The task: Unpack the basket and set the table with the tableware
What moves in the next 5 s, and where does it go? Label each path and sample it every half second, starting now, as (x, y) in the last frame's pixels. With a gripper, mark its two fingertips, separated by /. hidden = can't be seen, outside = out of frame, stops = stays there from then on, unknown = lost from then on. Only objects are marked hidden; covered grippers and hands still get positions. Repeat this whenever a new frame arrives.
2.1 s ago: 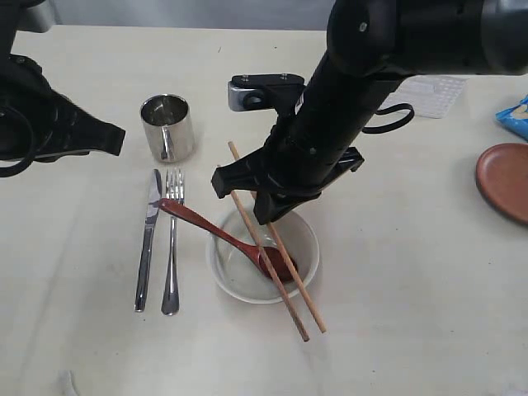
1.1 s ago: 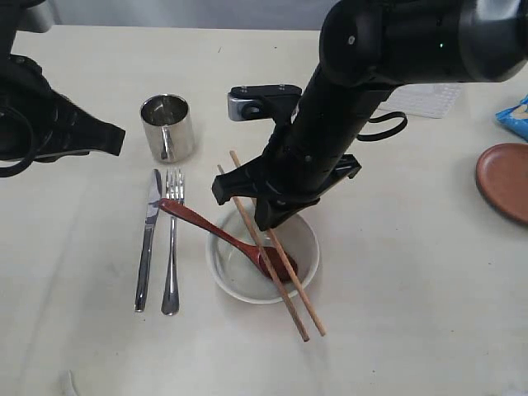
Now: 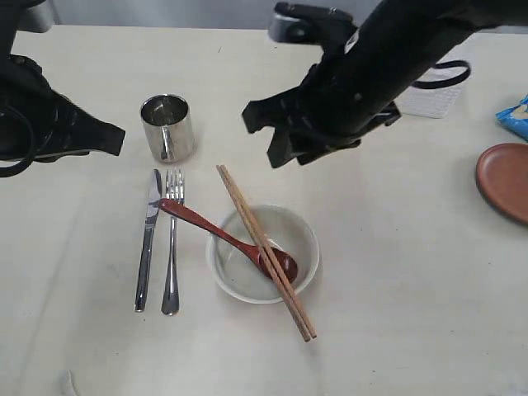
brown round plate: (526, 183) (526, 183) (526, 183) (526, 183) (526, 183) (526, 183) (503, 177) (433, 165) (384, 160) stops
robot's right gripper: (273, 158)/(300, 156) (354, 89)/(380, 88) (375, 54)/(406, 46) outside outside (520, 196)/(520, 196) (476, 181)/(476, 181) (384, 163)/(384, 163) (307, 135)/(307, 135) (332, 105)/(332, 105) (446, 164)/(446, 164)

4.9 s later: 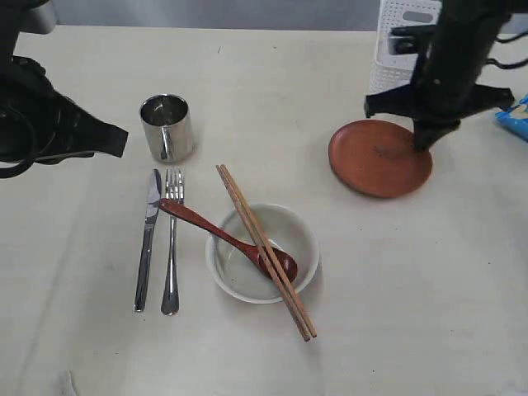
brown round plate: (380, 158) (380, 158) (380, 158) (334, 152) (285, 147) (268, 144) (267, 141) (263, 134) (262, 125) stops
robot's right gripper: (416, 147)/(416, 147) (458, 183)/(458, 183) (437, 182)/(437, 182) (387, 168)/(387, 168) (333, 148)/(333, 148) (332, 150)/(332, 150) (293, 189)/(293, 189) (276, 183)/(276, 183) (292, 155)/(292, 155) (489, 51)/(489, 51) outside

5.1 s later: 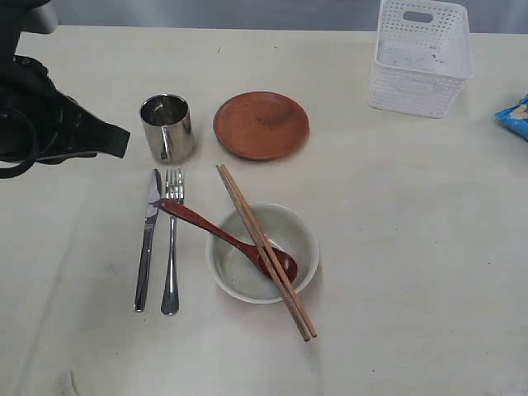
blue chip bag: (526, 120) (526, 119) (526, 119) (497, 78) (444, 13) (281, 26) (267, 88) (261, 111) stops
robot's left gripper: (99, 145)/(99, 145) (103, 147)/(103, 147) (105, 143)/(106, 143) (106, 142)/(106, 142) (106, 142)/(107, 142) (106, 142)/(107, 142) (107, 143)/(107, 143) (107, 143)/(107, 143) (107, 143)/(107, 143) (108, 144)/(108, 144) (112, 138)/(113, 138)
robot's right gripper: outside outside outside outside outside/(477, 1) (293, 39)/(295, 39) (291, 98)/(293, 98) (277, 117)/(292, 119) (317, 43)/(353, 39) (416, 10)/(416, 10) (394, 60)/(394, 60)

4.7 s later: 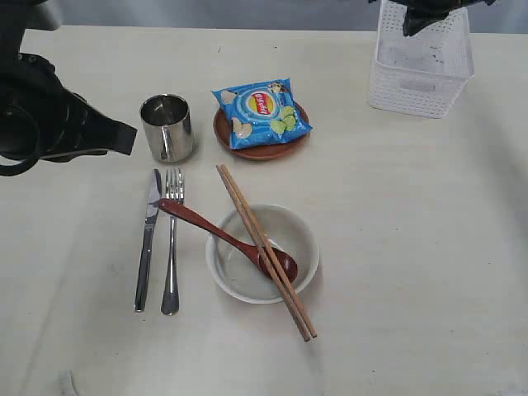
white plastic basket: (421, 59) (415, 65) (410, 74) (403, 92) (392, 106) stops
robot's left gripper: (110, 143)/(110, 143) (113, 137)/(113, 137) (113, 137)/(113, 137) (113, 138)/(113, 138) (112, 138)/(113, 138) (112, 138)/(113, 138) (80, 51)/(80, 51) outside stops
robot's right gripper: (405, 34)/(405, 34) (387, 76)/(387, 76) (365, 102)/(365, 102) (379, 134)/(379, 134) (349, 147)/(349, 147) (358, 107)/(358, 107) outside outside stops

